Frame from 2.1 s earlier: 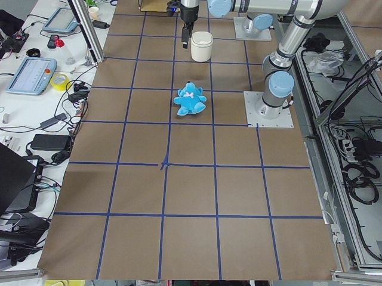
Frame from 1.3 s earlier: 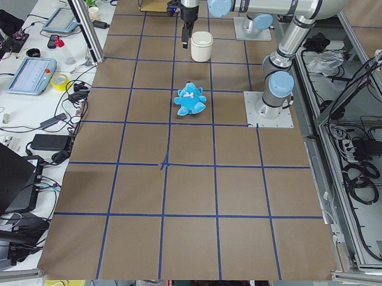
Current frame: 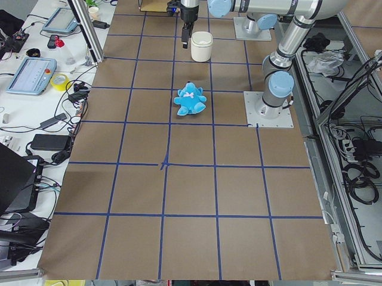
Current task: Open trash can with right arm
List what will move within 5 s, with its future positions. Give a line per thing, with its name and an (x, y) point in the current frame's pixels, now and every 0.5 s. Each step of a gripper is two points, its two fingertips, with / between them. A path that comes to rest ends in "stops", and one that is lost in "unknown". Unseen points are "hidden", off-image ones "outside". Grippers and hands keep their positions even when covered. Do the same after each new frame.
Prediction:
right gripper: (195, 20)/(195, 18) (197, 26)/(197, 25) (200, 32)/(200, 30) (201, 34)/(201, 33) (201, 35)/(201, 33) (200, 34)/(200, 33) (198, 29)/(198, 28) (197, 25)/(197, 24) (195, 20)/(195, 19) (192, 15)/(192, 14) outside

